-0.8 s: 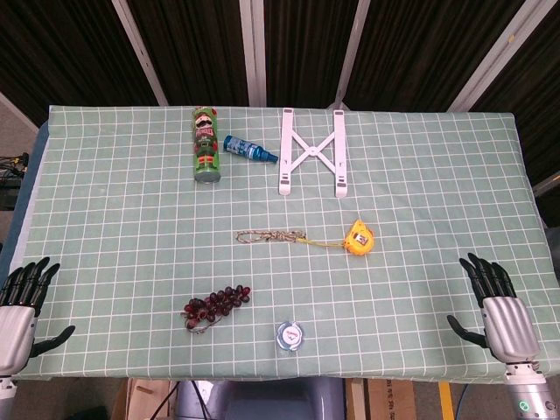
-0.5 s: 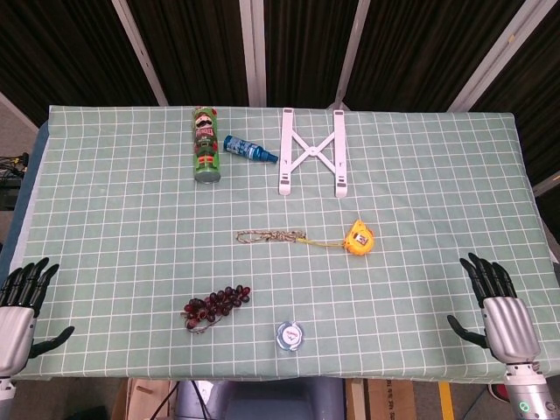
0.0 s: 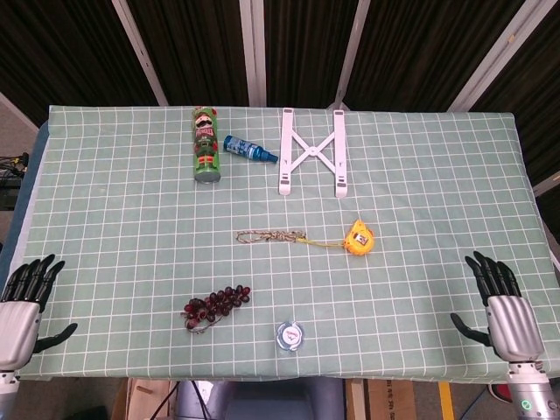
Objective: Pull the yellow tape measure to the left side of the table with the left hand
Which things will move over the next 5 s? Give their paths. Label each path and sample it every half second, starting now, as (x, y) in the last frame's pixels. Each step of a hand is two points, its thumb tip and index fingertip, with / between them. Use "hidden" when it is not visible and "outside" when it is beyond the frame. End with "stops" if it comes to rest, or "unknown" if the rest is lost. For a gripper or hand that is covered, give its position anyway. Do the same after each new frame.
yellow tape measure: (358, 239) (358, 239) (358, 239) (358, 239) (358, 239) (358, 239) (358, 239) (358, 239) (358, 239) (343, 239) (289, 238)
braided rope loop: (272, 236) (272, 236) (272, 236) (272, 236) (272, 236) (272, 236) (272, 236) (273, 238) (273, 239) (257, 230) (201, 223)
left hand: (76, 325)/(64, 262) (113, 280)/(113, 222) (168, 250)/(173, 211) (217, 241)/(222, 220) (238, 241)/(241, 228) (245, 242)/(248, 234) (247, 242)/(249, 238) (245, 241)/(246, 238) (243, 239)/(245, 237) (226, 229)/(228, 226) (168, 221)/(169, 218)
right hand: (452, 314)/(466, 257) (452, 312)/(468, 255) (453, 310)/(471, 254) (455, 308)/(473, 252) stops

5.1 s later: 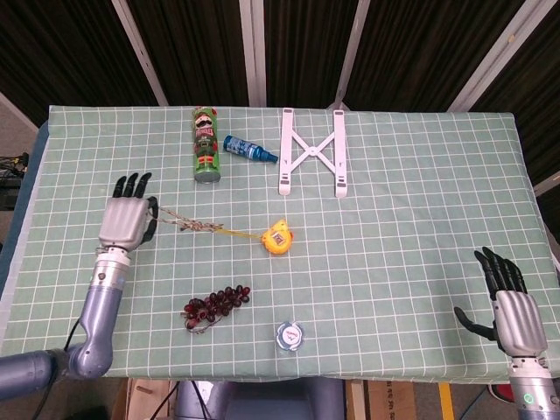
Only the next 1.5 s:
yellow tape measure: (277, 238) (193, 239) (167, 240) (165, 241)
braided rope loop: (188, 222) (100, 220) (81, 241) (80, 246)
left hand: (154, 220)/(156, 216) (62, 215)/(63, 212) (49, 243)/(39, 201) (70, 290)/(56, 229)
right hand: (455, 308)/(475, 252) (453, 309)/(471, 253) (452, 310)/(469, 254) (450, 315)/(465, 257)

